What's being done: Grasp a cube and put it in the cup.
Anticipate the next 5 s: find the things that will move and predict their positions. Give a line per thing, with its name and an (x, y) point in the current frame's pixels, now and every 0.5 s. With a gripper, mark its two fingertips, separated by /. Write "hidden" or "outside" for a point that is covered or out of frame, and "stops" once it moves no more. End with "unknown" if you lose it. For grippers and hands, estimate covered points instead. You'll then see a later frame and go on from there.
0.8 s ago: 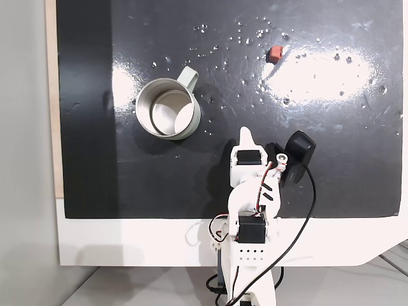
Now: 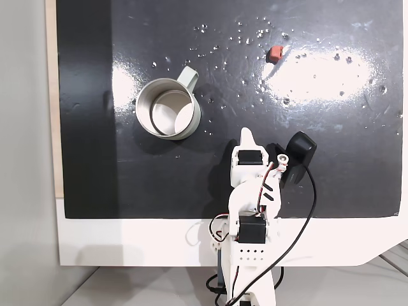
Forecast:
gripper: (248, 131)/(248, 131) (252, 123)/(252, 123) (267, 92)/(267, 92) (272, 72)/(272, 72) (273, 66)/(273, 66) (272, 62)/(272, 62) (272, 59)/(273, 59) (275, 64)/(291, 37) (275, 64)/(291, 37) (271, 64)/(284, 38) (268, 65)/(274, 53)

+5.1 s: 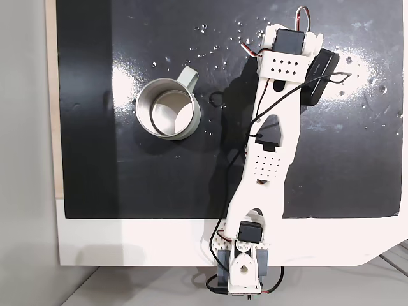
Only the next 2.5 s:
gripper: (268, 65)/(271, 58) (268, 66)/(271, 61) (269, 41)/(272, 35) (256, 43)/(259, 36) (159, 81)/(157, 75) (158, 108)/(155, 102)

